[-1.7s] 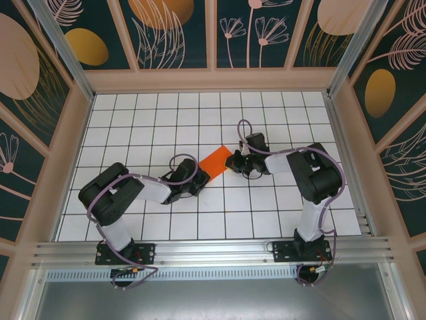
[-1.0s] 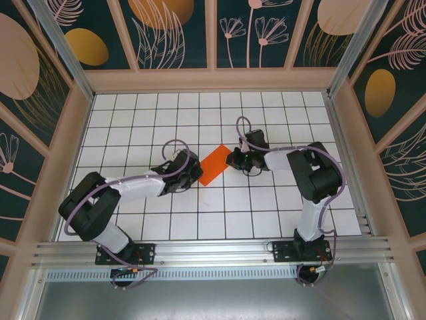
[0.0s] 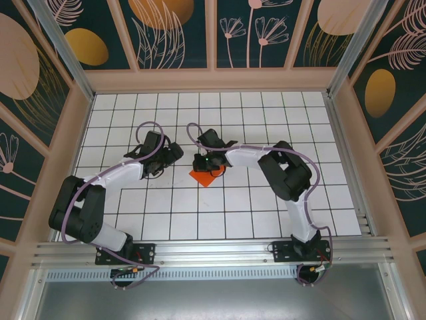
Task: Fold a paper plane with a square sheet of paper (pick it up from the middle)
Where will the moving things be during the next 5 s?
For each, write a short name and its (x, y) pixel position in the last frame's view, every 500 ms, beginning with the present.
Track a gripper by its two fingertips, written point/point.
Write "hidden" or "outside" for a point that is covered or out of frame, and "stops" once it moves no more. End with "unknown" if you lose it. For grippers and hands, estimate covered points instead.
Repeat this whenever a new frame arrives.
orange folded paper: (211, 167) (216, 167) stops
robot's left gripper: (161, 165)/(178, 153) (166, 165)/(183, 153) (187, 168)/(202, 159) (201, 179)/(214, 170) (208, 179)/(219, 171) (216, 173)/(223, 167) (217, 173)/(222, 168) (217, 171)/(219, 170) (217, 172)/(219, 170) (220, 172)/(222, 170) (222, 171)/(224, 169)
robot's right gripper: (196, 169)/(196, 169) (218, 165)/(223, 165) (223, 163)/(229, 165) (225, 162)/(230, 165) (225, 162)/(229, 164) (226, 165)/(227, 166) (229, 160)/(234, 163) (222, 168)/(226, 170) (223, 168)/(223, 168) (226, 169)/(226, 169) (228, 169)/(228, 169)

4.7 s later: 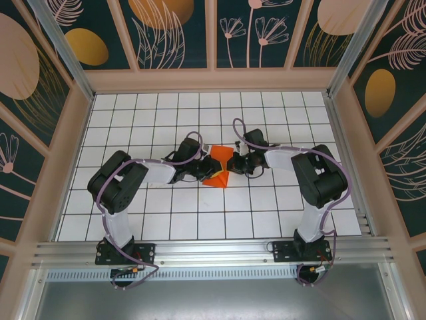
robot's left gripper: (221, 171)/(223, 169) (222, 171)/(224, 170) (223, 171)/(224, 169) (220, 173)/(222, 172) (219, 174)/(221, 173) (219, 174)/(220, 173) (219, 174)/(220, 173) (220, 168)/(222, 167) (217, 169)/(219, 167) (212, 165)/(217, 161) (202, 155)/(208, 151)

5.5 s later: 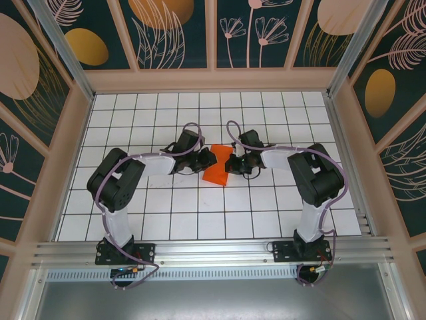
robot's right gripper: (226, 170)/(227, 171) (225, 170)/(226, 170) (218, 172)/(219, 172) (218, 178)/(219, 178) (220, 179)/(220, 179) (221, 182)/(221, 182) (224, 186)/(225, 186) (219, 178)/(220, 178) (225, 188)/(226, 188) (220, 174)/(221, 174) (221, 178)/(221, 178)

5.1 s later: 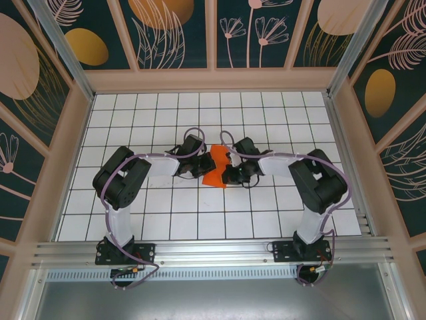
orange folded paper: (218, 166) (218, 166) (218, 165) (218, 165) (218, 164) (218, 164) (217, 158) (191, 133) (170, 130) (176, 136) (185, 138)
robot's left gripper: (213, 168)/(214, 168) (213, 167)/(218, 164) (207, 168)/(214, 164) (209, 169)/(216, 165) (211, 170)/(218, 166) (216, 167)/(219, 165) (216, 158)/(217, 158) (193, 129)/(194, 129) (176, 139)/(176, 139) (183, 141)/(184, 142) (190, 147)/(197, 149)
robot's right gripper: (223, 182)/(223, 182) (232, 166)/(236, 167) (225, 164)/(231, 166) (226, 166)/(226, 166) (229, 167)/(229, 167) (228, 166)/(230, 167) (240, 144)/(251, 150) (251, 132)/(270, 141) (258, 130)/(275, 142) (263, 127)/(278, 142) (263, 133)/(278, 148)

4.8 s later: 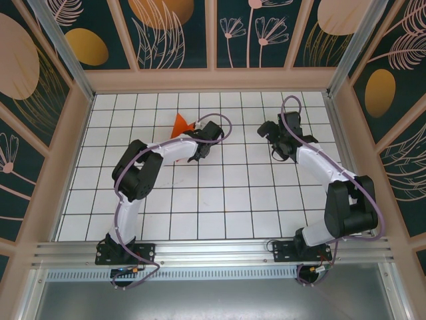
orange folded paper: (182, 137) (190, 140) (193, 143) (193, 145) (197, 150) (218, 167) stops
robot's left gripper: (188, 145)/(191, 146) (195, 145)/(210, 148) (176, 125)/(197, 121) (139, 141)/(161, 132) (138, 144)/(160, 136) (151, 144)/(171, 137) (188, 145)/(195, 142) (213, 152)/(217, 151) (215, 151)/(219, 150) (217, 153)/(220, 152) (217, 158)/(220, 157)
robot's right gripper: (263, 131)/(278, 146) (260, 131)/(277, 145) (223, 136)/(236, 141) (186, 137)/(195, 139) (182, 142)/(190, 143) (204, 164)/(212, 162) (221, 157)/(231, 160) (228, 177)/(236, 183) (225, 179)/(233, 186) (223, 182)/(228, 187) (226, 183)/(226, 183)

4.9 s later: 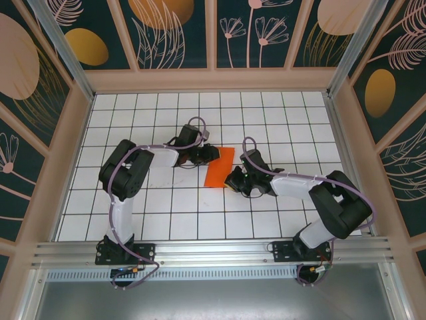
robot's left gripper: (217, 157)/(220, 156) (217, 159)/(220, 158) (214, 152)/(217, 151) (212, 154)/(214, 153) (212, 154)/(214, 153) (212, 154)/(214, 153) (212, 154)/(214, 153) (213, 154)/(214, 153) (213, 154)/(214, 153) (205, 151)/(209, 150) (196, 152)/(200, 150)
robot's right gripper: (226, 183)/(226, 184) (223, 172)/(223, 172) (222, 172)/(222, 172) (218, 165)/(219, 166) (217, 167)/(218, 168) (217, 168)/(217, 168) (216, 167)/(216, 167) (216, 167)/(216, 167) (216, 167)/(216, 168) (215, 166)/(217, 168) (212, 163)/(216, 167)

